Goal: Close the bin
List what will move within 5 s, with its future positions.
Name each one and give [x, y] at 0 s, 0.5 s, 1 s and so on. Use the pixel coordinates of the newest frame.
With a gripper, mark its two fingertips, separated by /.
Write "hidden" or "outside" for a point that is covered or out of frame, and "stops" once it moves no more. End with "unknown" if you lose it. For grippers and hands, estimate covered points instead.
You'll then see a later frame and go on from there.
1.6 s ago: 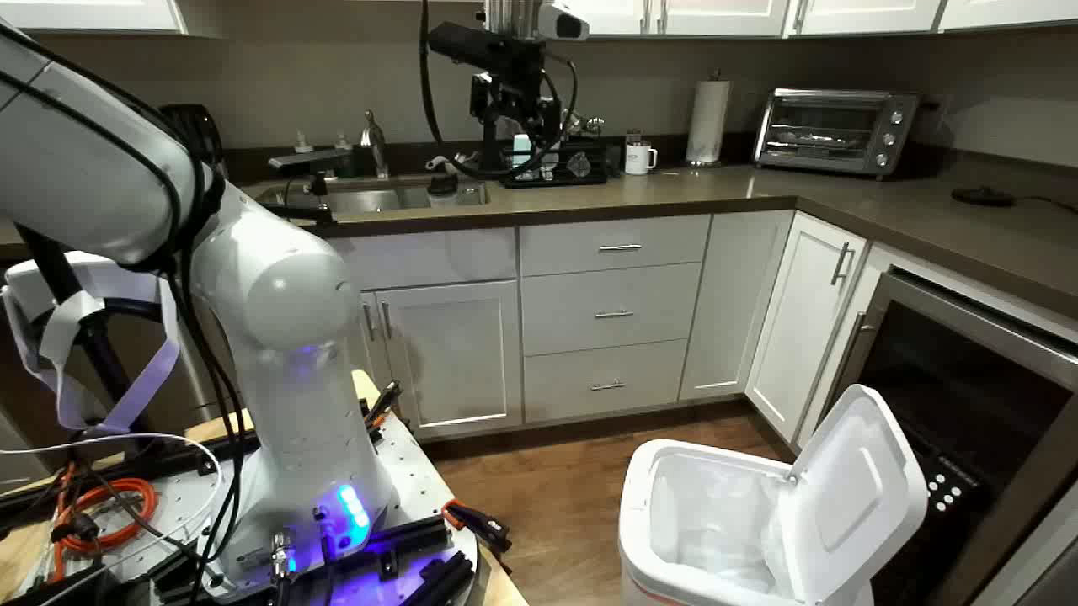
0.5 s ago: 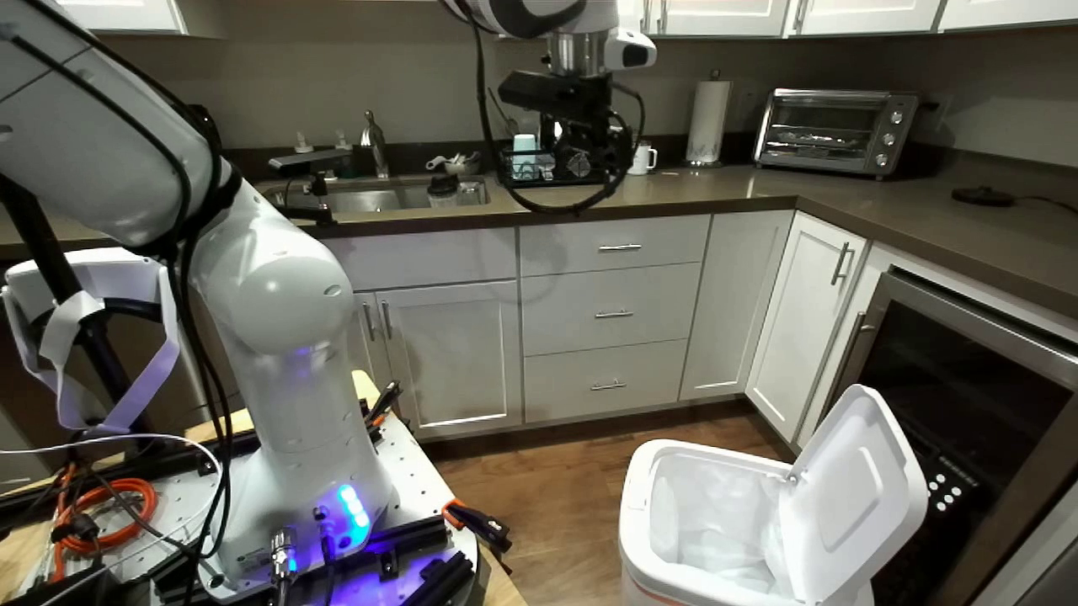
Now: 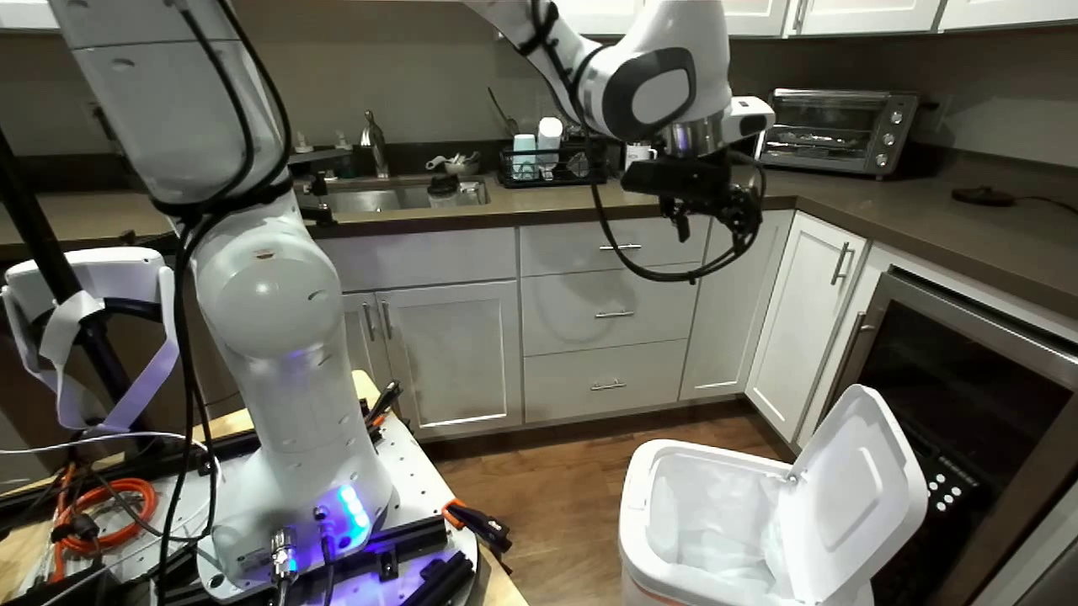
gripper: [736, 251]/[687, 240] [866, 298]/[808, 290] [955, 336]/[912, 329] [1003, 363]/[990, 361] [1026, 403]/[1025, 403] [997, 424]/[997, 424] [962, 460]/[962, 459] [932, 477]/[932, 476] [903, 451]/[903, 450] [843, 426]/[842, 426] [865, 408]/[864, 408]

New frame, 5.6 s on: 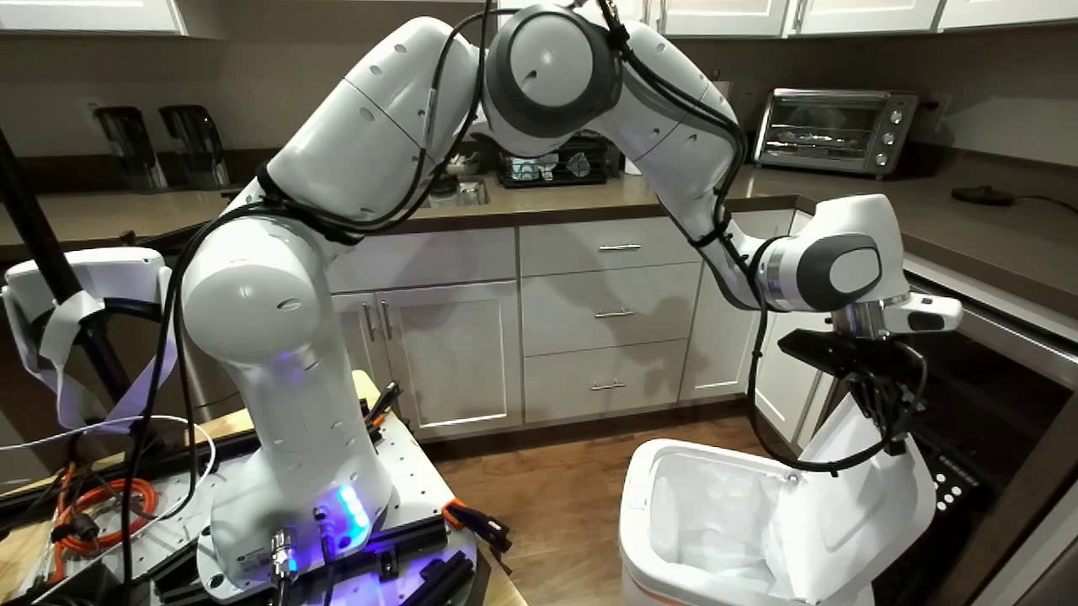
white bin lid: [857, 497] [857, 496] [856, 495] [852, 494] [846, 492] [822, 488] [798, 491] [774, 495] [754, 505] [738, 517] [739, 524]
gripper: [895, 453]/[895, 452] [923, 400]/[922, 400] [955, 383]/[954, 382] [952, 459]/[952, 458] [907, 472]/[907, 472] [862, 470]/[862, 469] [816, 477]/[816, 477] [770, 474]/[769, 473] [736, 505]/[736, 505] [708, 524]/[708, 523] [686, 536]/[686, 535]

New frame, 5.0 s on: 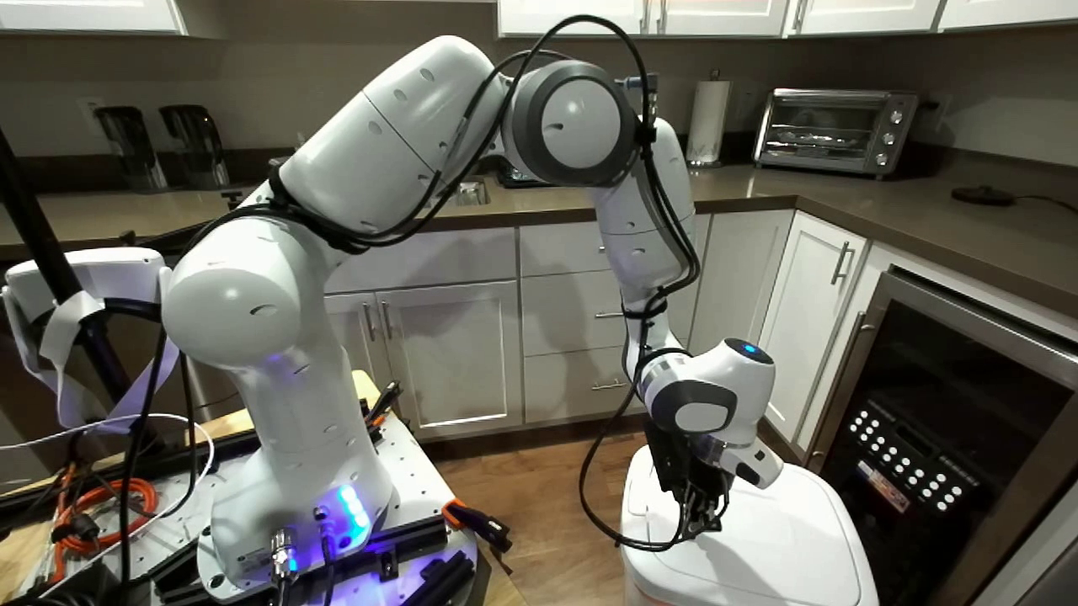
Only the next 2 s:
gripper: [686, 536]/[686, 535] [695, 532]/[695, 531] [730, 478]/[729, 477] [726, 416]/[726, 416] [728, 386]/[719, 380]

